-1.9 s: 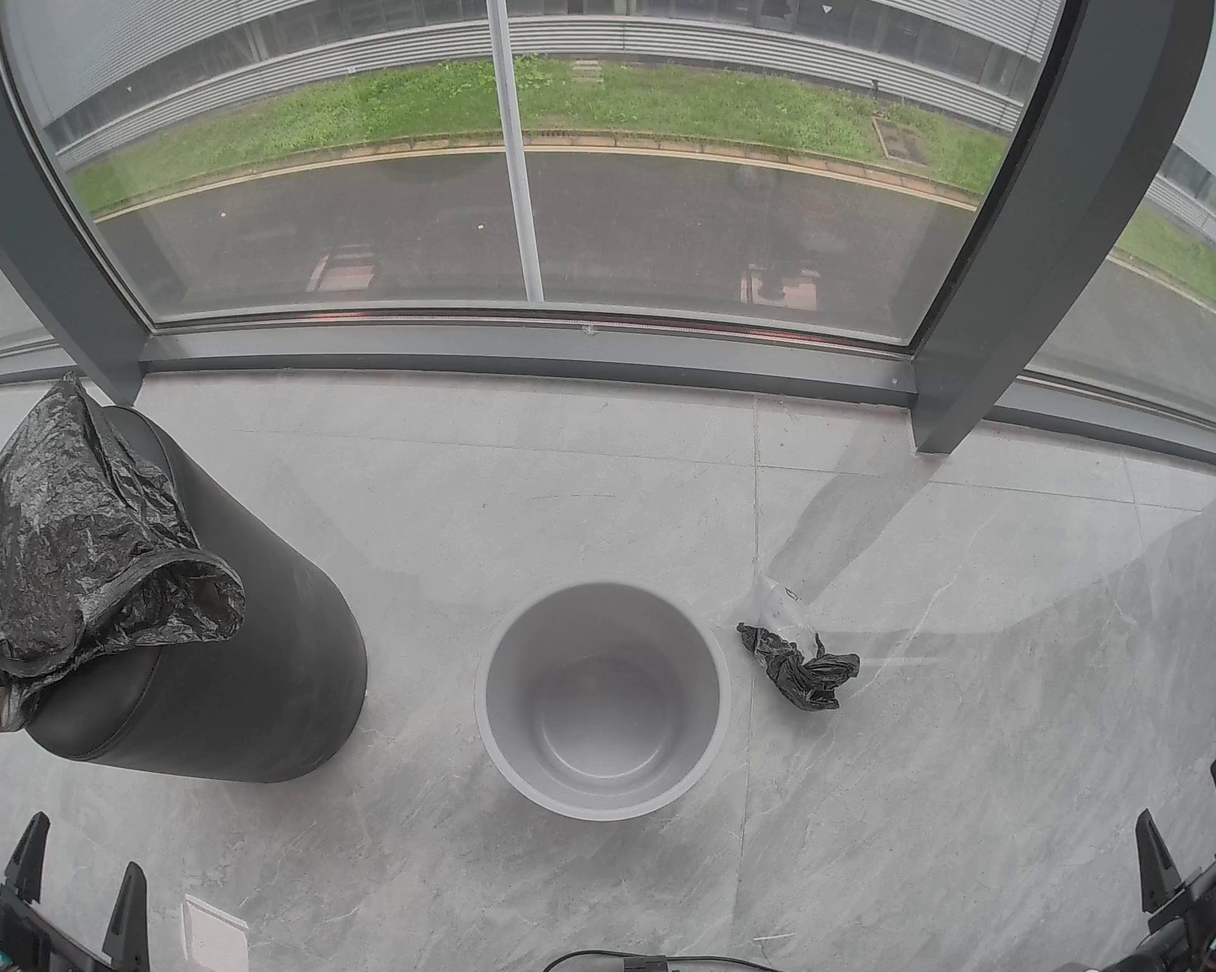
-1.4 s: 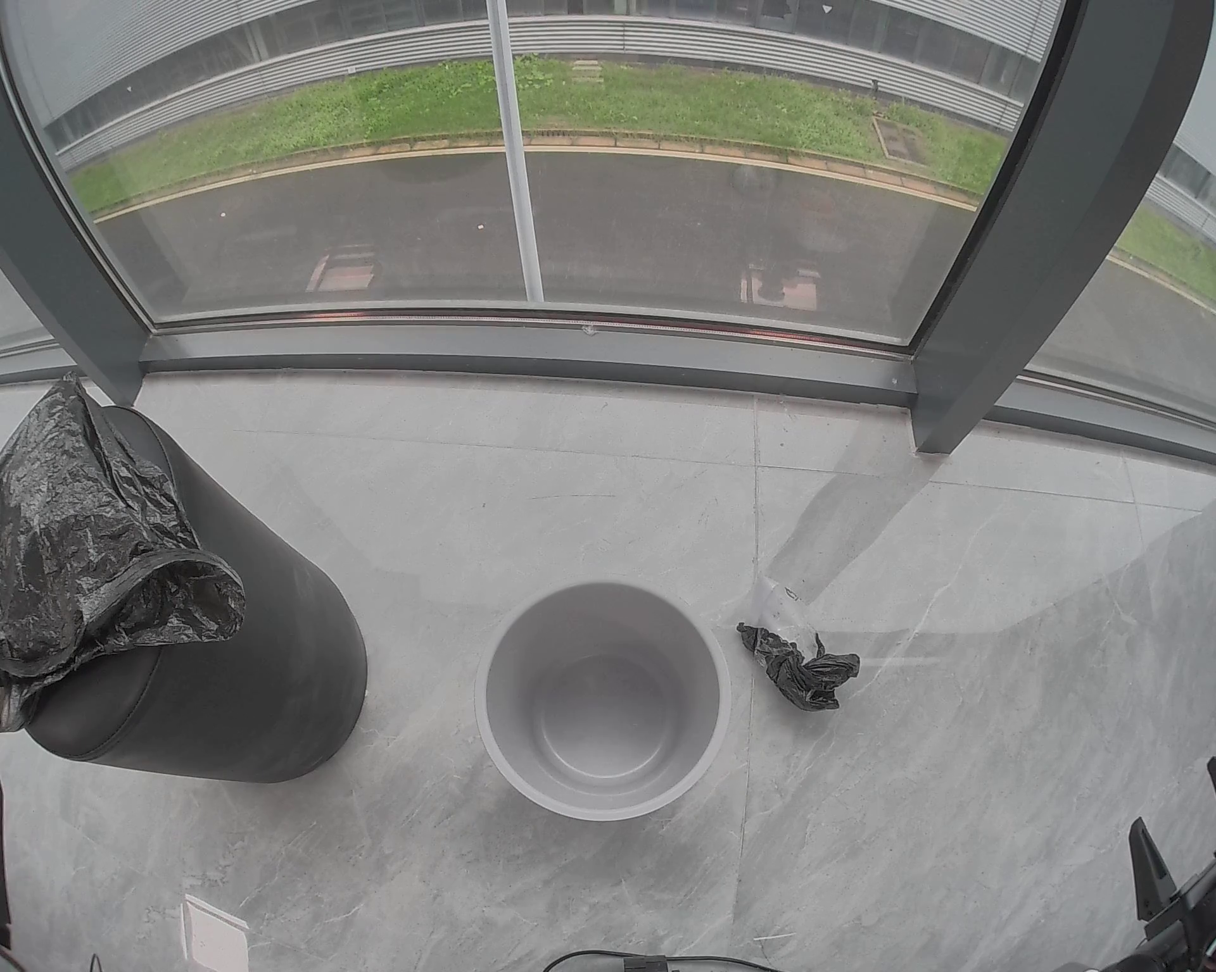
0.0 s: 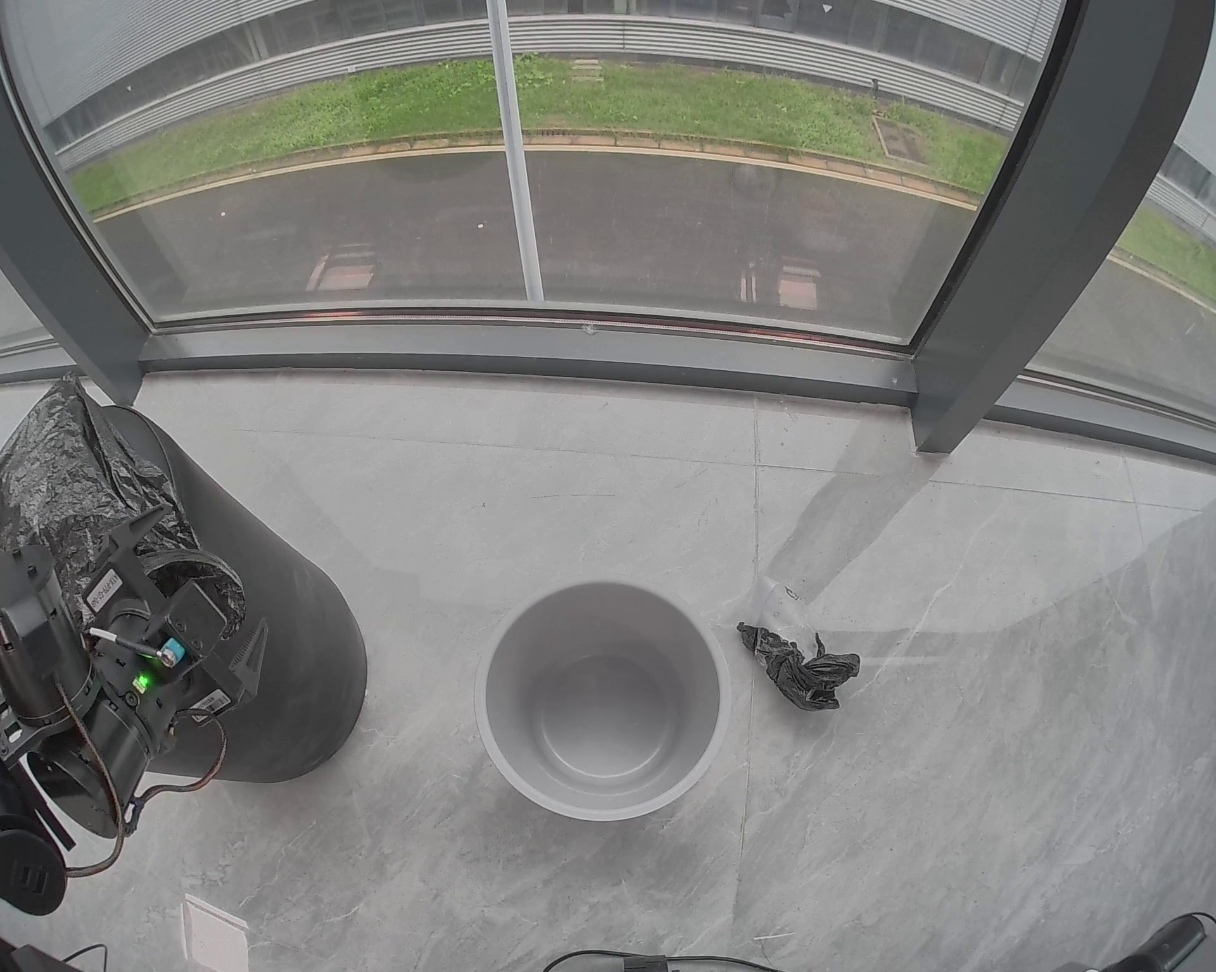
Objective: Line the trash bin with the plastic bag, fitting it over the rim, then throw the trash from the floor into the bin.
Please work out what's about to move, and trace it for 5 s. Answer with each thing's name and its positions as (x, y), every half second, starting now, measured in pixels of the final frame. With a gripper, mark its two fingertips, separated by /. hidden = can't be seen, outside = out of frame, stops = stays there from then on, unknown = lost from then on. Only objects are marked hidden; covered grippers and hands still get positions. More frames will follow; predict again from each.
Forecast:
black plastic bin bag: (99, 551) (95, 551) (82, 551) (81, 549) (80, 548) (80, 547) (74, 539) (57, 522) (114, 452) (260, 411) (406, 370)
robot's left gripper: (180, 522)/(267, 630) (158, 503)/(246, 606) (129, 500)/(223, 603) (92, 498)/(188, 596) (98, 504)/(189, 598) (124, 516)/(184, 581) (152, 528)/(155, 531) (79, 345)/(83, 344) (168, 272)/(169, 268) (360, 282)/(361, 276) (488, 208)/(491, 200)
robot's right gripper: outside outside outside outside outside outside outside outside (1194, 335)/(1211, 416) (911, 422)/(996, 467) (609, 619)/(747, 593)

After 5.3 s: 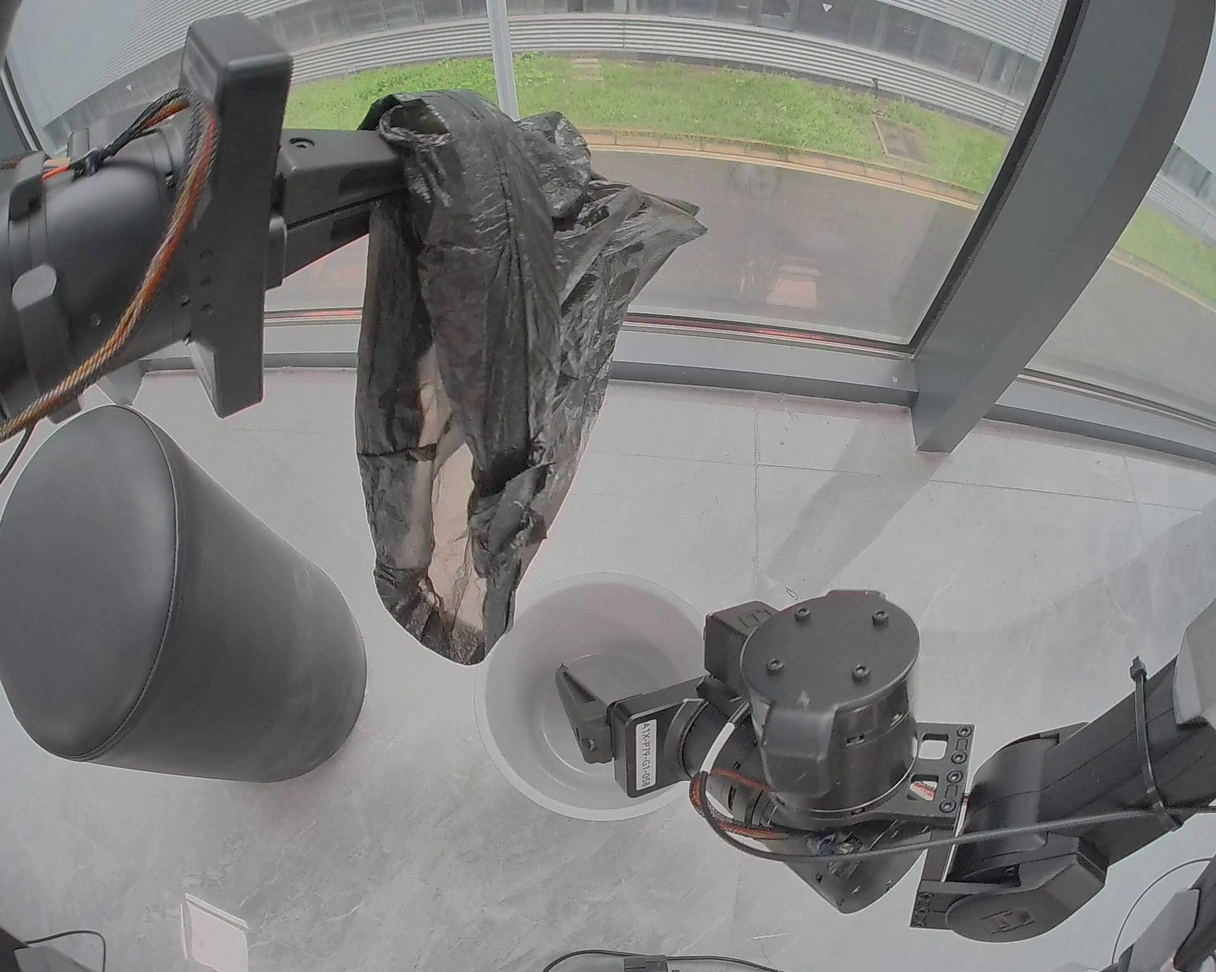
black plastic bin bag: (494, 346) (494, 353) (469, 351) (428, 316) (435, 347) (460, 459) (510, 620) (568, 719) (588, 725) (583, 690) (574, 660)
robot's left gripper: (493, 189)/(496, 180) (480, 171)/(483, 163) (468, 163)/(471, 154) (432, 126)/(434, 117) (427, 139)/(429, 129) (404, 298)/(405, 290) (382, 442)/(383, 436) (425, 606)/(426, 601) (472, 640)/(474, 636) (495, 601)/(497, 598) (491, 566)/(492, 563)
robot's right gripper: (565, 674)/(704, 636) (535, 708)/(676, 664) (515, 629)/(651, 592) (484, 597)/(611, 561) (562, 606)/(569, 604) (603, 632)/(609, 630) (677, 750)/(681, 750) (744, 811)/(748, 810) (721, 774)/(725, 774) (697, 713)/(700, 713) (670, 677)/(673, 677)

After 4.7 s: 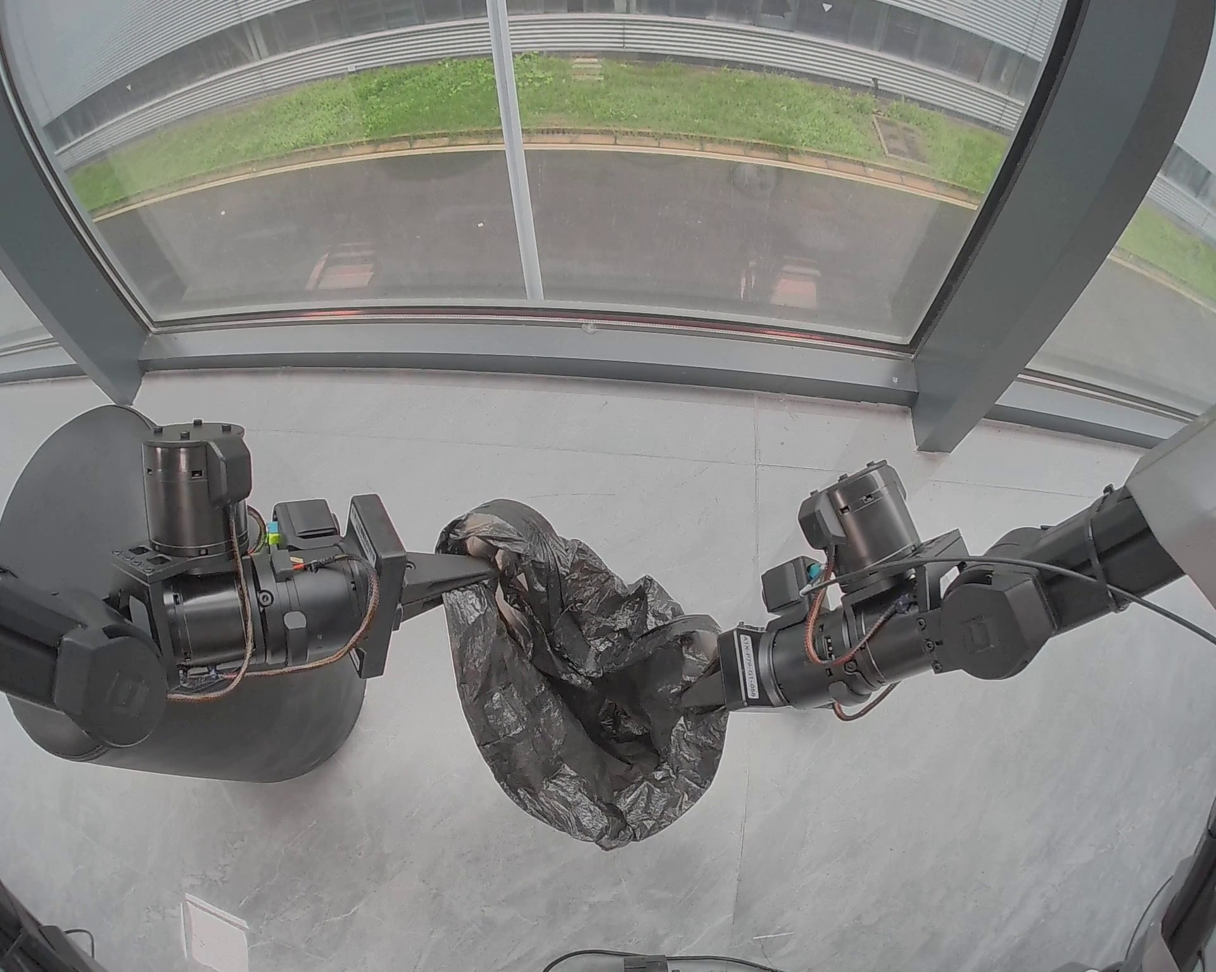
black plastic bin bag: (580, 676) (579, 670) (589, 695) (604, 718) (616, 731) (612, 723) stops
robot's left gripper: (495, 584)/(496, 581) (493, 572)/(495, 568) (504, 632)/(505, 630) (531, 695)/(533, 692) (539, 713)/(541, 710) (537, 700)/(538, 698) (534, 696)/(536, 693) (525, 693)/(527, 690) stops
robot's right gripper: (686, 700)/(689, 701) (667, 670)/(670, 670) (683, 710)/(687, 710) (712, 745)/(716, 744) (726, 758)/(729, 757) (700, 750)/(759, 744) (680, 689)/(769, 671) (621, 754)/(714, 692) (620, 757)/(701, 688) (626, 735)/(702, 663) (631, 734)/(702, 660)

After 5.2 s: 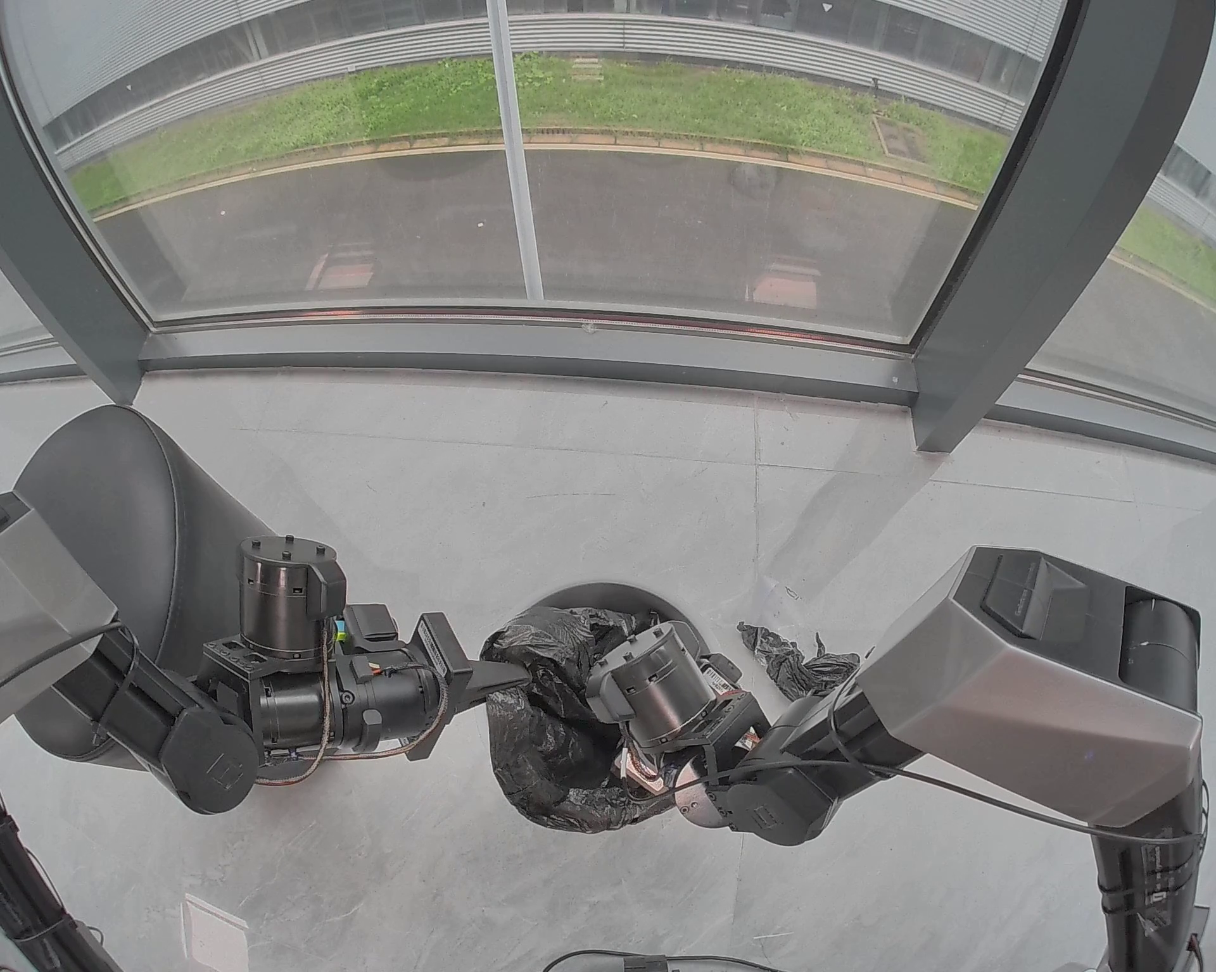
black plastic bin bag: (608, 719) (608, 719) (607, 719) (606, 719) (606, 719) (605, 718) (598, 710) (597, 700) (597, 690) (598, 681) (601, 675)
robot's left gripper: (527, 688)/(529, 686) (527, 689)/(529, 687) (526, 691)/(528, 688) (525, 694)/(527, 692) (524, 691)/(526, 689) (523, 691)/(525, 688) (521, 688)/(523, 686) (469, 683)/(471, 681) (482, 667)/(484, 665) (482, 658)/(484, 656) (462, 647)/(475, 637)
robot's right gripper: (629, 739)/(700, 664) (614, 735)/(681, 662) (653, 698)/(656, 695) (655, 682)/(663, 674) (619, 736)/(691, 661) (631, 721)/(673, 678) (651, 684)/(654, 681) (682, 648)/(686, 644) (714, 586)/(718, 584) (705, 574)/(709, 572) (706, 564)/(710, 563)

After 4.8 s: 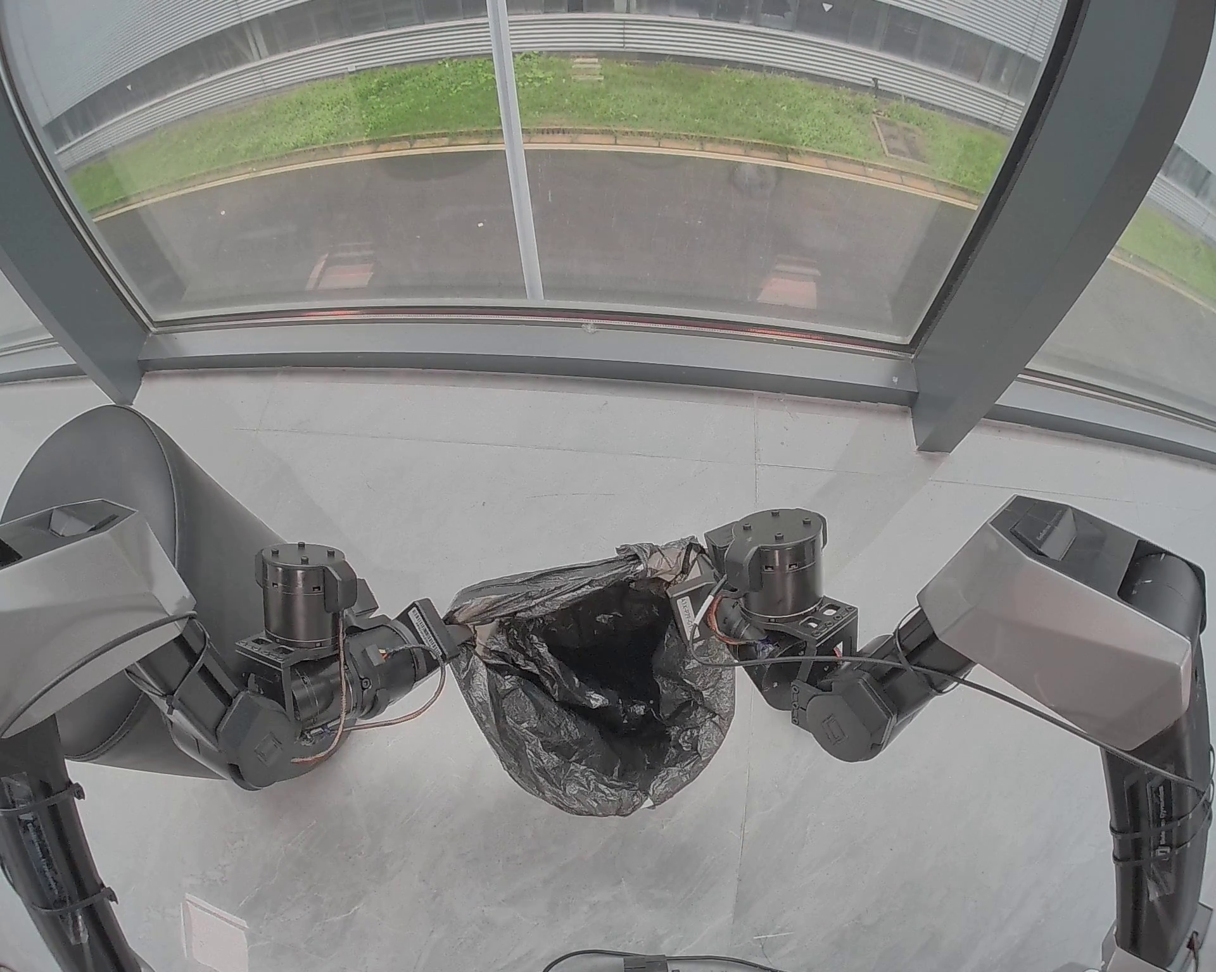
robot's left gripper: (470, 644)/(472, 642) (432, 660)/(498, 623) (423, 654)/(490, 618) (423, 661)/(491, 630) (423, 664)/(490, 633) (406, 678)/(472, 647) (409, 703)/(474, 673) (400, 705)/(465, 674) (384, 711)/(450, 675) stops
robot's right gripper: (705, 558)/(709, 557) (705, 563)/(709, 562) (703, 549)/(707, 548) (704, 549)/(708, 547) (661, 555)/(755, 531) (644, 544)/(742, 522) (645, 542)/(744, 521) (607, 580)/(709, 551) (567, 652)/(663, 613) (559, 637)/(649, 601) (564, 632)/(649, 600)

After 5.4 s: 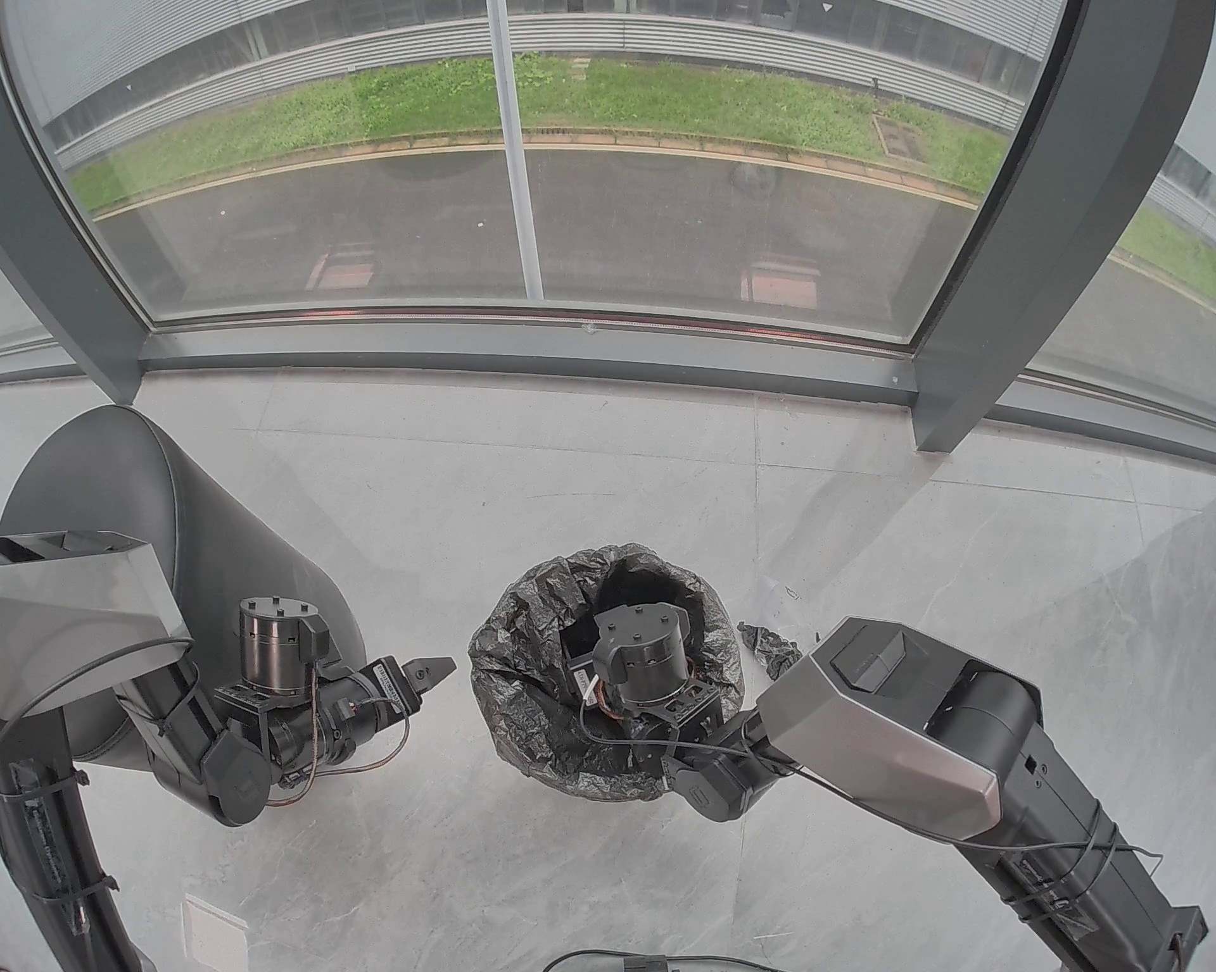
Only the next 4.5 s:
robot's left gripper: (388, 711)/(454, 675) (387, 712)/(452, 675) (387, 707)/(452, 669) (386, 685)/(448, 642) (331, 590)/(405, 545) (238, 516)/(319, 469) (230, 539)/(320, 500) (260, 578)/(352, 550) (272, 595)/(365, 570) (277, 602)/(370, 578)
robot's right gripper: (567, 642)/(652, 610) (570, 648)/(669, 608) (548, 648)/(648, 607) (566, 631)/(658, 598) (581, 639)/(668, 608) (581, 656)/(677, 621) (748, 620)/(845, 600) (787, 588)/(865, 574) (773, 579)/(845, 567) (755, 596)/(823, 577)

